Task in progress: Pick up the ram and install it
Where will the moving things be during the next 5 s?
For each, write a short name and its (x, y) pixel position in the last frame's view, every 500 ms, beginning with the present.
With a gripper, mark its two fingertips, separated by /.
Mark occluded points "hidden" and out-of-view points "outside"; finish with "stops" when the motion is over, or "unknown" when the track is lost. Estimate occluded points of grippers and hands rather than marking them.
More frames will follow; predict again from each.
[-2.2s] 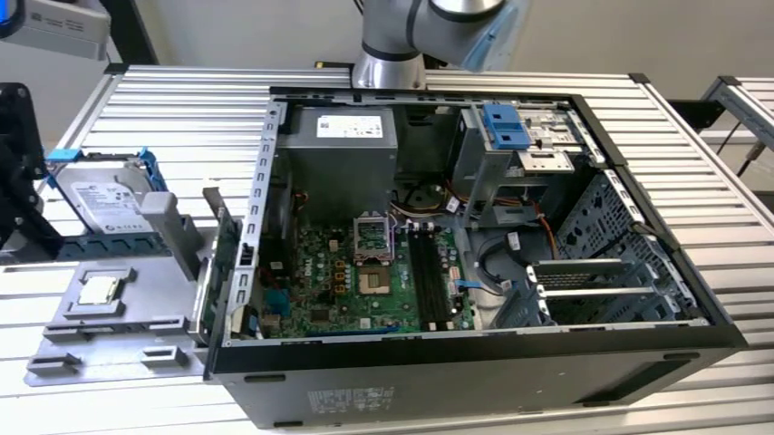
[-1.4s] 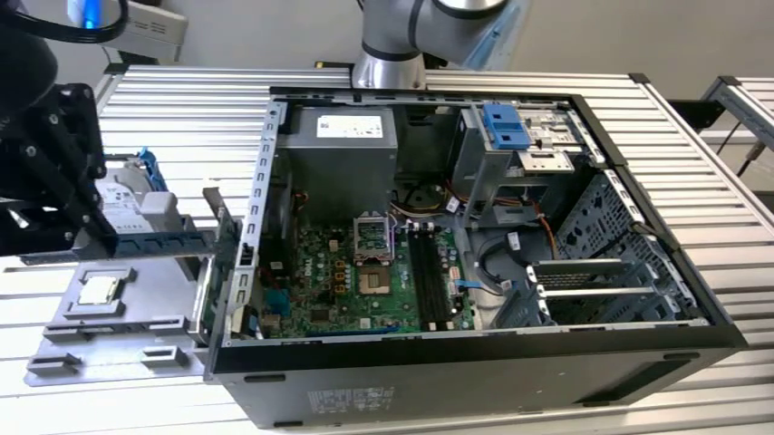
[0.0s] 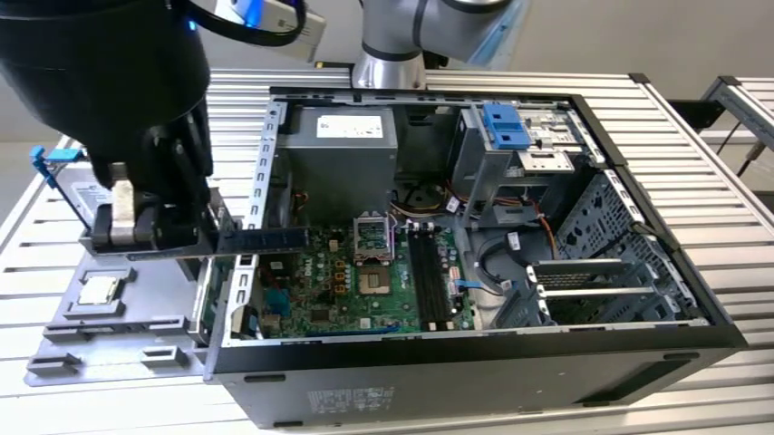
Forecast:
blue RAM stick: (215, 244) (247, 242) (280, 241) (314, 239) (345, 237) (377, 236) (408, 235) (438, 234) (470, 233) (499, 231) (527, 230)
gripper: (197, 253)/(197, 253) (231, 251)/(231, 251) (263, 250)/(263, 250) (296, 248)/(296, 248) (328, 246)/(328, 246) (360, 245)/(360, 245) (391, 243)/(391, 243) (421, 241)/(421, 241) (451, 240)/(451, 240) (480, 238)/(480, 238) (509, 237)/(509, 237)

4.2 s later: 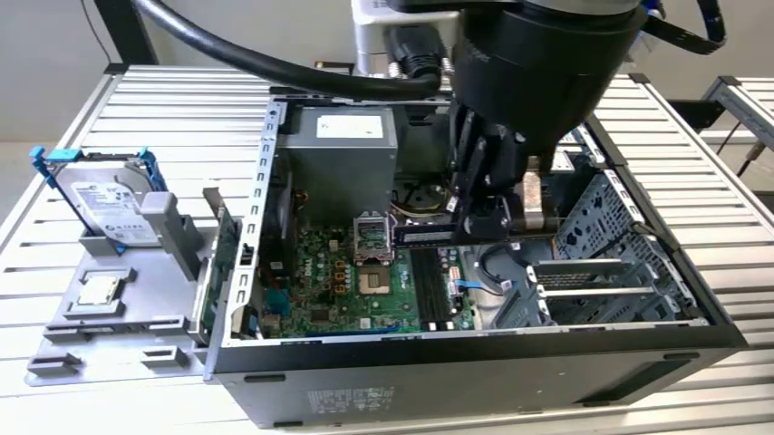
blue RAM stick: (483, 232) (510, 231) (538, 229) (560, 228) (560, 228) (560, 228) (556, 220) (546, 204) (536, 187) (527, 169) (519, 153)
gripper: (463, 239)/(463, 239) (492, 238)/(492, 238) (520, 236)/(520, 236) (541, 235)/(541, 235) (541, 235)/(541, 235) (541, 235)/(541, 235) (538, 227)/(538, 227) (530, 209)/(530, 209) (522, 191)/(522, 191) (514, 173)/(514, 173) (507, 157)/(507, 157)

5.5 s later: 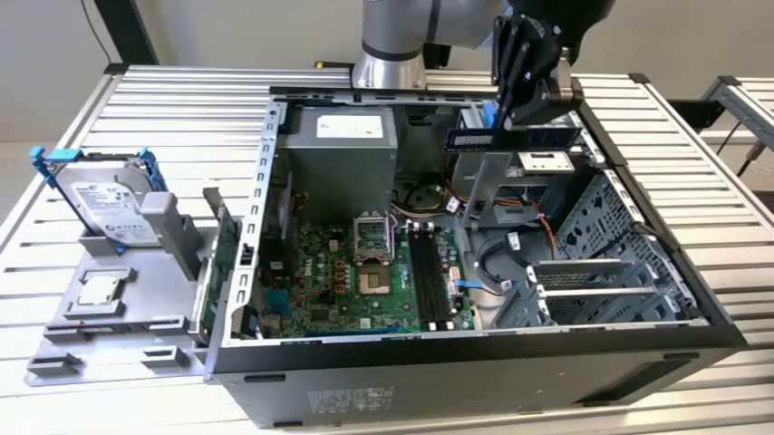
blue RAM stick: (513, 139) (508, 129) stops
gripper: (501, 142)/(501, 142) (495, 130)/(495, 130) stops

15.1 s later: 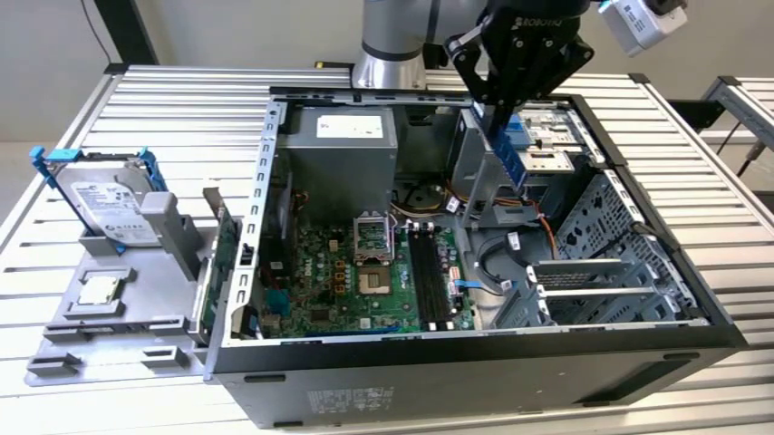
blue RAM stick: (498, 138) (497, 142) (495, 145) (495, 147) (493, 150) (490, 155) (489, 157) (488, 159) (485, 162) (483, 166) (480, 169)
gripper: (491, 132)/(491, 132) (490, 136)/(490, 136) (489, 140)/(489, 140) (489, 140)/(489, 140) (488, 144)/(488, 144) (485, 151)/(485, 151) (484, 154)/(484, 154) (484, 154)/(484, 154) (484, 154)/(484, 154) (484, 155)/(484, 155) (478, 162)/(478, 162)

